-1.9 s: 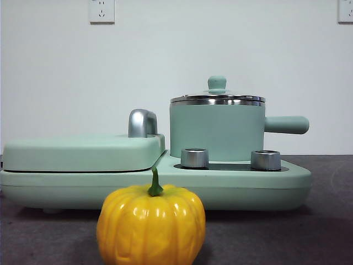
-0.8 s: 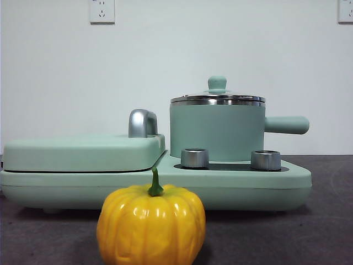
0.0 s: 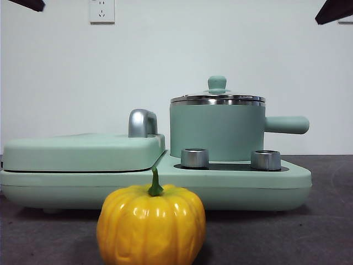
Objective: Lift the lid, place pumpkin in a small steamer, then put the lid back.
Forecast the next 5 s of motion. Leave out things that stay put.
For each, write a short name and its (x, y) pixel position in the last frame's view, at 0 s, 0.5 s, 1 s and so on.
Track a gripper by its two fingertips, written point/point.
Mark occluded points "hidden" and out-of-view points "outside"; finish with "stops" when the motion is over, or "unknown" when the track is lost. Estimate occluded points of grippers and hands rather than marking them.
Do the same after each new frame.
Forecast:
glass lid with green knob: (218, 93) (218, 93) (218, 93) (218, 93) (218, 93) (218, 93) (218, 93) (219, 92) (216, 80) (183, 53) (129, 39)
left gripper: (42, 10)/(44, 6) (55, 11)/(71, 4) (98, 10)/(115, 1) (146, 38)/(164, 28) (191, 56)/(211, 46) (211, 76)/(232, 70) (212, 84)/(231, 80) (221, 86)/(231, 82) (220, 68)/(227, 64) (186, 40)/(195, 35) (133, 23)/(144, 20)
right gripper: (316, 20)/(319, 24) (298, 29)/(316, 34) (295, 18)/(318, 26) (295, 17)/(318, 26) (295, 16)/(318, 26) (295, 16)/(318, 27) (295, 17)/(319, 27) (296, 18)/(319, 28) (296, 19)/(320, 29) (298, 21)/(321, 32) (287, 23)/(307, 34)

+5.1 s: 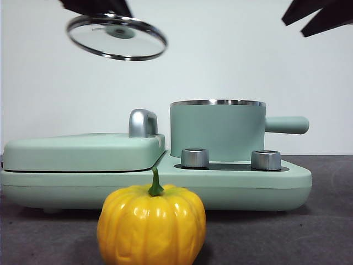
glass lid with green knob: (117, 36) (65, 46) (41, 36) (36, 35) (31, 36) (26, 37) stops
small yellow pumpkin: (151, 225) (151, 225) (151, 225) (151, 225) (151, 225) (158, 205) (186, 112) (236, 16) (239, 0) (228, 40) (217, 82)
left gripper: (121, 20)/(132, 17) (71, 27)/(85, 25) (49, 17)/(62, 15) (45, 16)/(58, 15) (38, 19)/(52, 17) (34, 21)/(47, 20) stops
right gripper: (284, 23)/(303, 35) (235, 51)/(250, 66) (177, 128)/(187, 135) (145, 200)/(178, 183) (142, 233)/(179, 205) (146, 207)/(193, 181) (170, 92)/(228, 101) outside outside (207, 53)/(247, 57) (201, 78)/(239, 80)

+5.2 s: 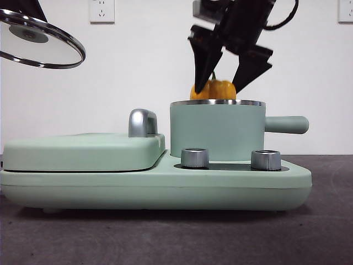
glass lid with green knob: (25, 38) (25, 38) (25, 38) (27, 37) (35, 38) (54, 41) (101, 50) (155, 60) (195, 74) (213, 86) (219, 91)
left gripper: (33, 23)/(47, 22) (33, 23)/(47, 22) (33, 23)/(47, 22) (34, 22)/(49, 21) (42, 20)/(55, 18) (60, 22)/(73, 20) (104, 30)/(115, 27) (157, 46)/(166, 41) (196, 63)/(204, 57) (215, 77)/(224, 71) (222, 84)/(231, 78)
right gripper: (197, 93)/(234, 93) (197, 126)/(233, 127) (190, 127)/(225, 127) (191, 98)/(224, 102) (229, 46)/(261, 54) (292, 7)/(329, 20) outside outside outside (349, 15)/(352, 30) (348, 13)/(352, 29)

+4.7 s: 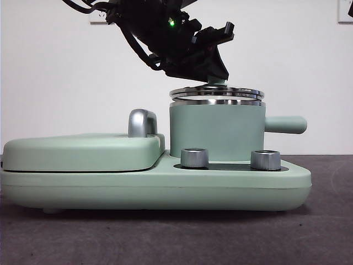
left gripper: (220, 83)/(228, 77) (224, 85)/(232, 79) (223, 86)/(232, 80) (221, 87)/(229, 81) (218, 87)/(229, 83) (198, 80)/(220, 76) (142, 52)/(168, 42) (62, 48)/(93, 32) (23, 54)/(41, 44) (25, 55)/(30, 51) outside
right gripper: (349, 15)/(352, 30) (347, 12)/(352, 29) (349, 13)/(352, 29) (349, 13)/(352, 30) (348, 13)/(352, 30) (346, 16)/(352, 32) (335, 31)/(352, 48) (315, 32)/(345, 51) (314, 34)/(333, 45) (322, 38)/(329, 42) (323, 38)/(329, 42)

